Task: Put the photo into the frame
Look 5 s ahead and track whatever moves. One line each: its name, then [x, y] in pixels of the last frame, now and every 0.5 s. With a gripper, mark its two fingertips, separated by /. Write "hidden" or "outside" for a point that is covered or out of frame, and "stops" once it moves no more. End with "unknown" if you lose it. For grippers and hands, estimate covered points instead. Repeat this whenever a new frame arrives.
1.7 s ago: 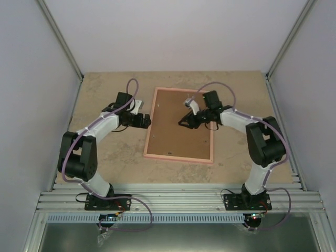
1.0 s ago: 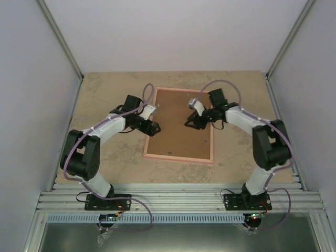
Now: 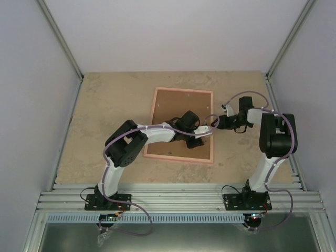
pink picture frame with photo: [182, 124] [181, 125] [180, 125] [179, 125] [179, 125] [179, 125] [179, 125] [179, 125] [176, 126] [173, 127] [172, 127]
robot's left gripper: [201, 137]/[203, 144] [205, 132]/[206, 136] [201, 131]/[204, 135] [202, 141]/[203, 142] [205, 142]/[206, 143] [203, 141]/[204, 144] [205, 140]/[206, 145] [207, 140]/[207, 147] [200, 135]/[201, 142] [190, 108]/[194, 112] [196, 109]/[198, 112]
robot's right gripper: [212, 125]/[216, 125] [211, 125]/[213, 125] [211, 124]/[212, 124] [211, 124]/[212, 124] [211, 124]/[212, 124] [211, 124]/[212, 124] [211, 124]/[211, 124] [211, 124]/[211, 124] [210, 125]/[210, 125] [207, 117]/[210, 117] [205, 106]/[208, 107]

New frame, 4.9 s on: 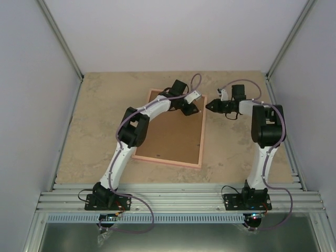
pink picture frame with photo: [173, 127] [170, 128] [165, 132] [161, 136] stops
robot's left gripper: [195, 109]/[198, 112] [197, 112]/[200, 116] [185, 114]/[188, 119] [184, 115]/[187, 120] [189, 116]/[191, 121] [188, 115]/[190, 120] [164, 90]/[173, 97] [158, 96]/[166, 103] [154, 96]/[161, 103] [157, 98]/[163, 106] [161, 98]/[166, 106]
robot's right gripper: [206, 107]/[209, 107] [201, 106]/[203, 106] [191, 111]/[193, 111] [191, 111]/[193, 111] [191, 111]/[192, 111] [191, 111]/[192, 111] [190, 110]/[193, 110] [183, 105]/[187, 104] [175, 111]/[176, 110] stops

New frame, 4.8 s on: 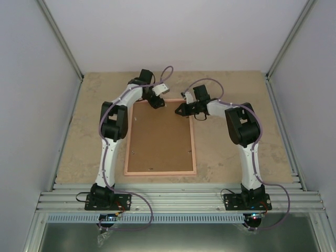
robot's left gripper: [159, 98]/[164, 106] [163, 98]/[168, 104] [165, 97]/[169, 103] [163, 96]/[169, 101] [136, 95]/[147, 98] [130, 115]/[140, 115] [131, 116]/[137, 116] [131, 114]/[134, 114] [126, 121]/[136, 124] [120, 142]/[132, 147] [124, 145]/[135, 150]
robot's right gripper: [176, 112]/[177, 112] [177, 112]/[178, 112] [178, 112]/[178, 111] [178, 111]/[178, 111] [179, 111]/[179, 111] [179, 111]/[180, 111] [181, 111]/[182, 111] [183, 110]/[184, 110] [181, 107]/[182, 107] [163, 127]/[164, 126] [166, 131]/[167, 130]

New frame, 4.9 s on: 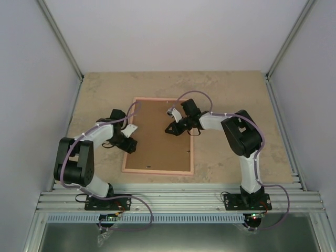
pink picture frame with photo: [160, 135] [160, 135] [162, 133] [163, 130] [164, 128] [164, 128] [164, 128] [165, 130] [165, 131] [167, 129] [169, 128]
robot's left gripper: [123, 144]/[135, 150] [126, 146]/[130, 148] [128, 141]/[133, 143] [128, 119]/[140, 133] [149, 152]/[147, 168] [154, 155]/[152, 168] [152, 160]/[151, 166] [151, 160]/[148, 170] [152, 159]/[149, 168] [162, 164]/[161, 166] [168, 160]/[167, 163]
robot's right gripper: [166, 131]/[167, 131] [168, 128]/[169, 127] [170, 120]/[171, 120] [172, 115]/[173, 114] [168, 135]/[169, 135] [170, 139]/[171, 138] [173, 138]/[173, 138] [173, 139]/[174, 139] [173, 138]/[174, 138] [190, 117]/[195, 114] [203, 126]/[208, 129]

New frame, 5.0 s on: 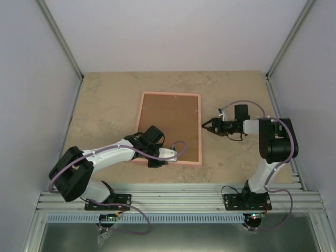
pink picture frame with photo: [169, 128] [170, 128] [169, 127] [175, 112] [182, 80] [173, 85] [176, 107] [177, 124] [177, 129] stops
robot's left gripper: [168, 160]/[168, 163] [170, 160]/[170, 163] [169, 158]/[169, 161] [164, 131]/[168, 151] [129, 98]/[147, 108] [103, 91]/[124, 91] [85, 84]/[108, 81] [96, 89]/[117, 89] [107, 99]/[125, 100] [121, 94]/[136, 95] [142, 97]/[154, 98]
robot's right gripper: [202, 126]/[207, 129] [194, 126]/[196, 131] [193, 123]/[194, 126] [197, 108]/[198, 110] [208, 74]/[210, 73] [192, 74]/[194, 70] [178, 119]/[178, 114] [179, 149]/[178, 137] [176, 161]/[171, 142] [194, 168]/[187, 149] [197, 179]/[191, 165]

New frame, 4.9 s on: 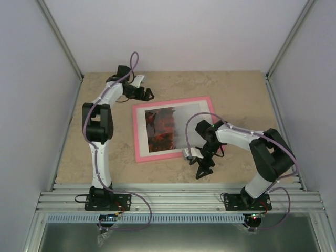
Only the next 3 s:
pink picture frame with photo: [177, 129] [177, 129] [174, 131] [168, 126] [168, 126] [169, 127] [171, 127]
robot's left gripper: [140, 96]/[153, 97] [146, 104]/[157, 105] [138, 127]/[148, 132] [133, 145]/[142, 152] [134, 146]/[144, 154] [128, 116]/[140, 125] [93, 90]/[111, 93]
robot's right gripper: [197, 178]/[190, 164] [198, 176]/[194, 163] [199, 155]/[204, 148] [193, 141]/[199, 135] [195, 146]/[202, 139] [207, 116]/[216, 108] [236, 89]/[250, 79]

